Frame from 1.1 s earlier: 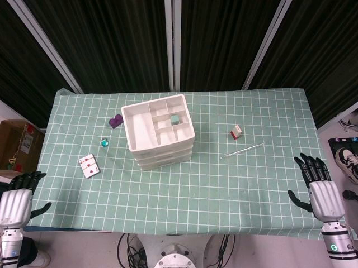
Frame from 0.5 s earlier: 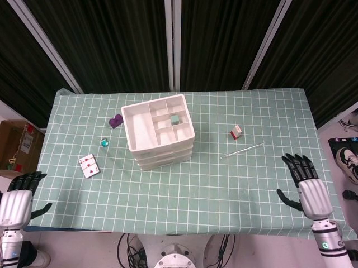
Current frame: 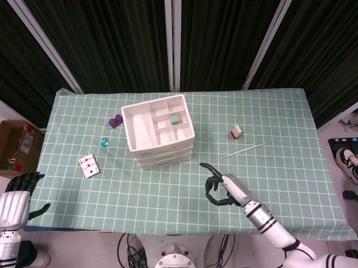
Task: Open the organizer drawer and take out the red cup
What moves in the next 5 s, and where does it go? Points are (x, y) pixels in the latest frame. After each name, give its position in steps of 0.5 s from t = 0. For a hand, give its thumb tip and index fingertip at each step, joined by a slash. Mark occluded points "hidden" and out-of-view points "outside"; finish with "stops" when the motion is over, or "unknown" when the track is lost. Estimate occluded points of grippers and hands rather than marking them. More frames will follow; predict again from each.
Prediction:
clear plastic drawer: (161, 140) (161, 140) (160, 139) (158, 141) (160, 150) (161, 149) (161, 149) (162, 154) (165, 165) stops
small red cup: hidden hidden hidden hidden (154, 152) (155, 150) (155, 150) (156, 155) (158, 166) stops
left robot hand: (49, 204)/(44, 175) (45, 205)/(40, 176) (45, 205)/(39, 176) (44, 206)/(39, 177) (45, 207)/(39, 178) (46, 207)/(40, 178) (46, 207)/(40, 178) (46, 207)/(41, 178) (46, 207)/(41, 178) (45, 206)/(39, 178) (45, 208)/(38, 180)
right robot hand: (207, 194)/(200, 164) (171, 185)/(164, 158) (161, 179)/(154, 154) (161, 176)/(152, 157) (164, 186)/(155, 167) (176, 192)/(165, 165) (186, 175)/(177, 150) (190, 174)/(179, 155) (195, 185)/(183, 174) (197, 194)/(181, 166) (181, 179)/(168, 163)

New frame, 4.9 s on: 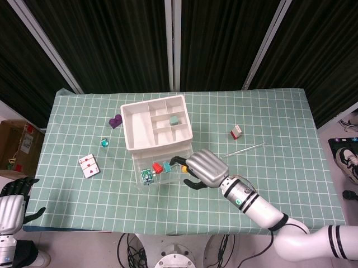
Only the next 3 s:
small red cup: (158, 168) (158, 168) (157, 170) (159, 169) (181, 174) (204, 191) (195, 200)
right robot hand: (185, 180)/(171, 164) (167, 175)/(154, 160) (163, 175)/(152, 163) (163, 172)/(156, 164) (184, 177)/(178, 169) (208, 194)/(201, 186) (199, 203)/(192, 196)

